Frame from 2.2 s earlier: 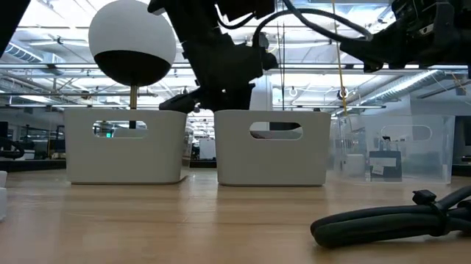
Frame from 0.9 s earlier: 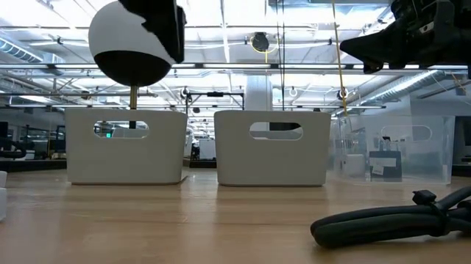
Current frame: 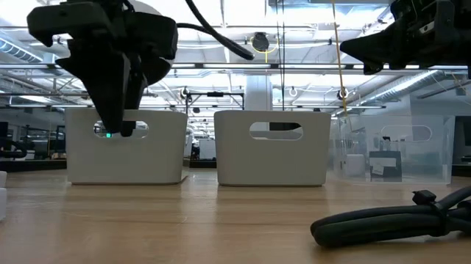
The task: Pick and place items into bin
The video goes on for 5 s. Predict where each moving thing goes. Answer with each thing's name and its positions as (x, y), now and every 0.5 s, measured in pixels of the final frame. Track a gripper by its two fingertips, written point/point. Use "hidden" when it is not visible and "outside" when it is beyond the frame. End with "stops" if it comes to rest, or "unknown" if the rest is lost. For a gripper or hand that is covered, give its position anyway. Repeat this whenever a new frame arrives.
bundled black cable: (419, 220) (419, 220) (419, 220) (419, 220) (419, 220) (419, 220) (419, 220) (419, 220) (409, 212) (393, 200) (361, 150)
robot's left gripper: (132, 136)/(121, 134) (102, 140)/(99, 140) (86, 141)/(82, 141) (108, 123)/(96, 120) (190, 22)/outside outside (366, 117)/(399, 88) (397, 193)/outside (362, 213)/(388, 220) (324, 215)/(326, 227) (323, 229)/(322, 230)

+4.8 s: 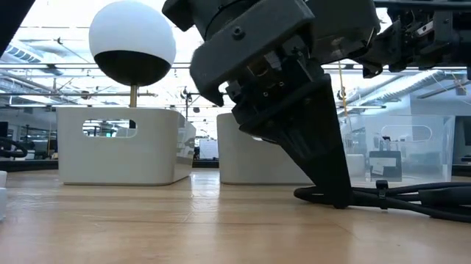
bundled black cable: (392, 199) (314, 76) (243, 29) (249, 116) hidden hidden hidden hidden hidden hidden hidden
robot's left gripper: (324, 222)/(323, 230) (317, 118)/(316, 117) (255, 40)/(255, 40) (238, 128)/(238, 129) (253, 109)/(245, 118) (211, 43)/(199, 43) outside (72, 10)/(72, 10) outside (56, 14)/(54, 13) (66, 39)/(66, 39)
robot's right gripper: (342, 64)/(341, 65) (342, 64)/(341, 65) (342, 64)/(341, 65) (342, 67)/(341, 67) (342, 67)/(341, 68) (342, 68)/(341, 69) (342, 66)/(341, 66) (342, 64)/(341, 65) (349, 36)/(347, 37) (315, 0)/(314, 0) outside

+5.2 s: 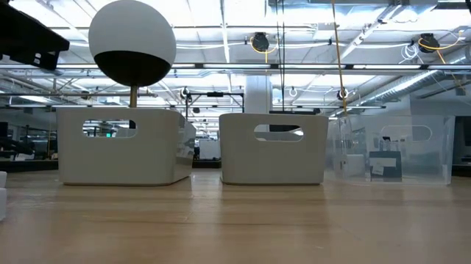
robot's left gripper: (66, 41)/(64, 40) (53, 36)/(48, 34) (52, 35)/(49, 34) (50, 36)/(48, 34) (52, 70)/(52, 70) (20, 111)/(13, 109) (13, 137)/outside (12, 161)/outside outside outside outside
robot's right gripper: outside outside/(13, 24) outside/(5, 66) outside (315, 6)/(314, 6) (341, 41)/(341, 41) (342, 37)/(342, 37) stops

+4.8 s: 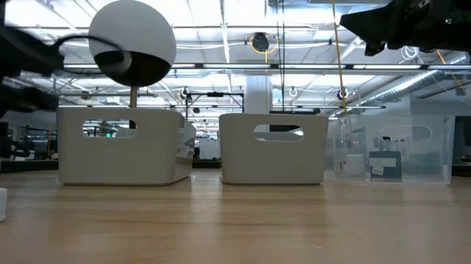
flat white box: hidden (38, 43) (131, 79) (135, 100) (139, 121) (137, 135) hidden hidden hidden hidden hidden
robot's left gripper: outside (74, 52)/(73, 52) (158, 66)/(157, 66) (167, 100)/(166, 100) (171, 114)/(170, 114) (163, 116)/(162, 117) (160, 138)/(159, 138) (175, 128)/(162, 131) (146, 25)/(131, 23) (82, 27)/(56, 10) outside

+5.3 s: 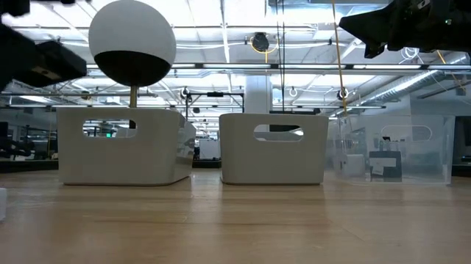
white box with green end: (2, 205) (2, 205) (2, 205) (0, 205) hidden hidden (105, 35) (133, 91) (131, 128) (132, 132) (132, 142)
robot's left gripper: outside outside outside outside outside outside (146, 22)/(145, 22) (158, 91)/(157, 91) (162, 127)/(162, 127) (161, 136)/(160, 136) (164, 134)/(162, 135)

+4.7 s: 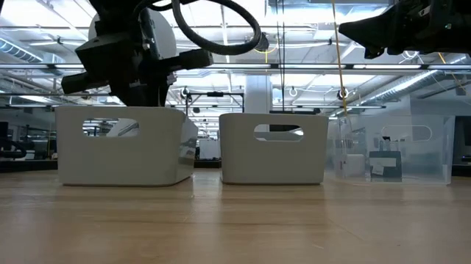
white box with green end: (132, 132) (132, 148) stops
white box with green end: hidden hidden hidden hidden hidden hidden hidden hidden (52, 50) (108, 84) (152, 121)
robot's left gripper: (164, 135)/(163, 135) (170, 132)/(158, 135) (176, 65)/(159, 73) (3, 61)/outside outside outside outside outside outside (148, 46)/(147, 46) (167, 110)/(167, 111)
robot's right gripper: (341, 43)/(341, 43) (341, 43)/(341, 43) (342, 42)/(342, 43) (342, 39)/(342, 39) (347, 31)/(347, 32) (347, 32)/(347, 32) (347, 32)/(347, 32) (347, 32)/(347, 32) (347, 29)/(347, 29) stops

